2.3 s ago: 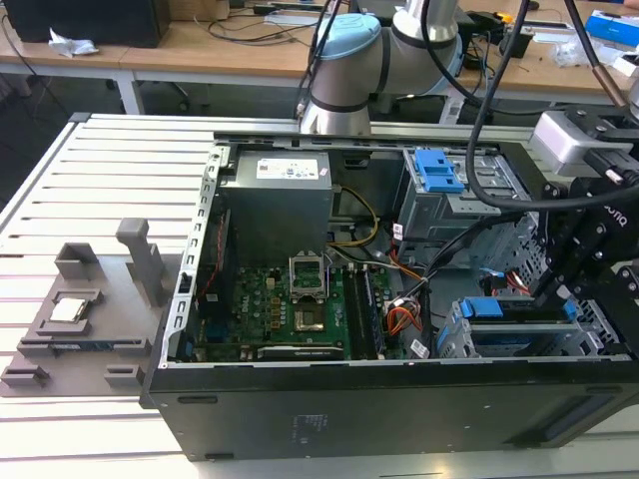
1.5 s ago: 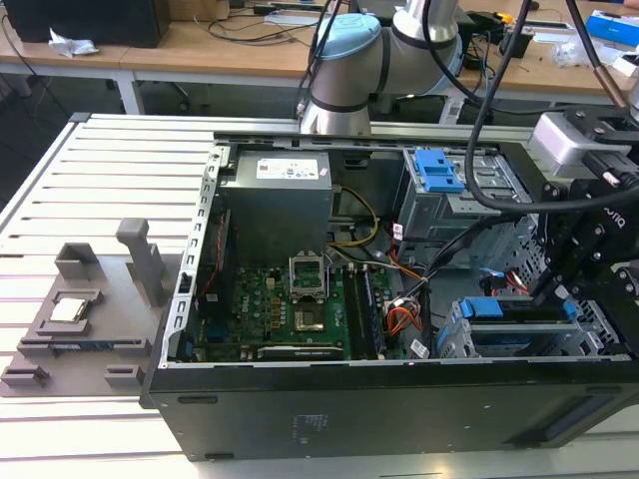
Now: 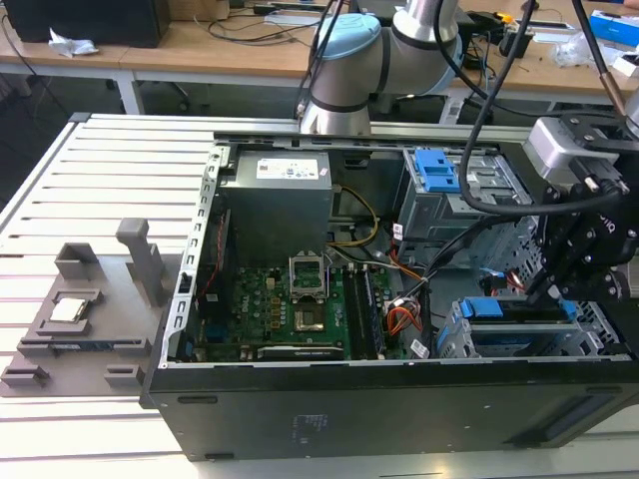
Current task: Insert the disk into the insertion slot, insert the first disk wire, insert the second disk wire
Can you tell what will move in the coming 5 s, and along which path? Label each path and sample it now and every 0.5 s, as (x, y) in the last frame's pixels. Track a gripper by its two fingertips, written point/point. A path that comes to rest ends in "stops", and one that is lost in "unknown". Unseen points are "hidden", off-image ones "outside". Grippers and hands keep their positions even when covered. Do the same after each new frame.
gripper: (542, 291)/(545, 297) (543, 288)/(546, 294) (543, 289)/(546, 295) (542, 291)/(545, 297) (541, 294)/(544, 300) (540, 294)/(543, 301) (541, 288)/(548, 300) (547, 280)/(554, 292) (549, 277)/(556, 289) (551, 275)/(558, 287) (553, 273)/(559, 285)

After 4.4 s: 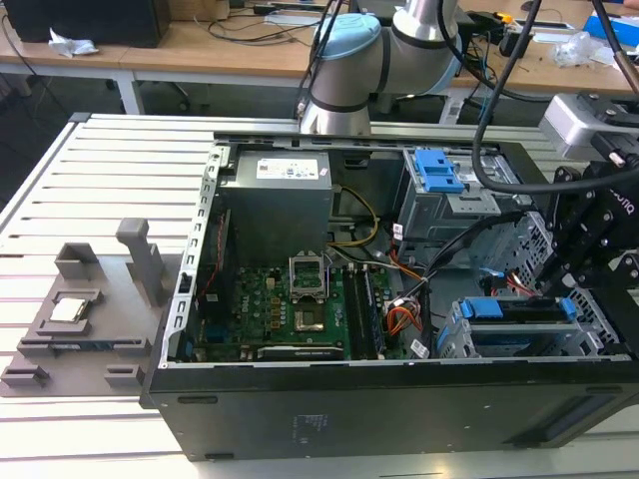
gripper: (551, 275)/(558, 287) (552, 273)/(559, 285) (558, 276)/(558, 276) (560, 273)/(560, 274) (560, 273)/(560, 274) (560, 273)/(560, 274) (558, 270)/(562, 277) (554, 270)/(558, 276) (532, 266)/(535, 272) (507, 262)/(510, 268) (502, 258)/(510, 274)

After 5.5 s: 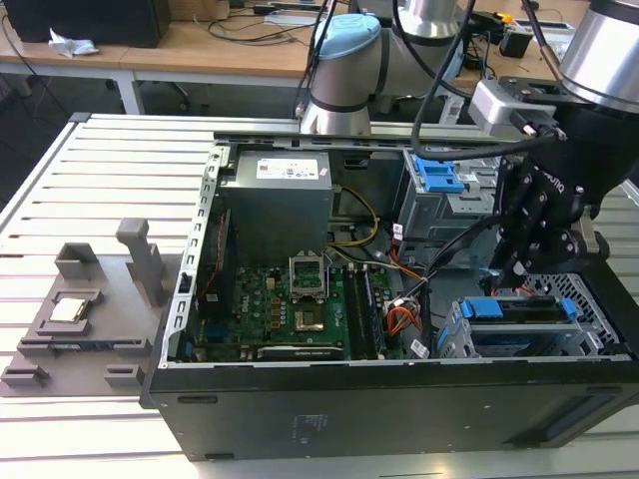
blue SATA cable with black plug: (490, 277) (490, 277) (490, 277) hidden hidden hidden hidden hidden (508, 287) stops
gripper: (503, 264)/(513, 280) (498, 265)/(508, 280) (494, 270)/(504, 285) (495, 273)/(505, 289) (497, 277)/(503, 286) (499, 279)/(501, 283) (512, 280)/(514, 283) (519, 288)/(522, 291) (522, 289)/(524, 292) stops

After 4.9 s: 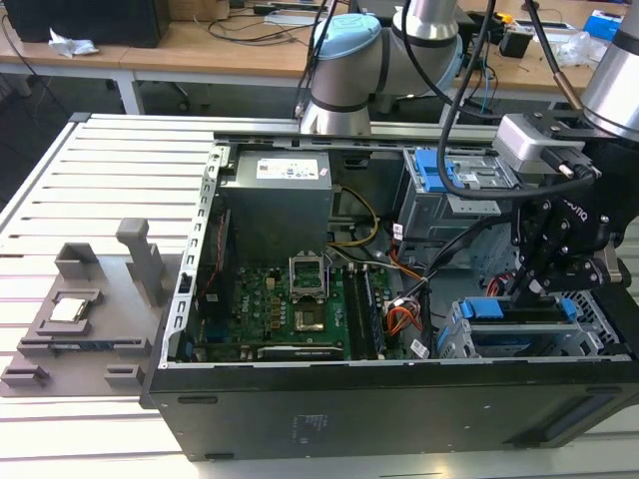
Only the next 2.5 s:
gripper: (524, 292)/(527, 295) (525, 296)/(528, 300) (525, 297)/(527, 300) (524, 296)/(528, 301) (528, 286)/(535, 296) (535, 273)/(543, 282)

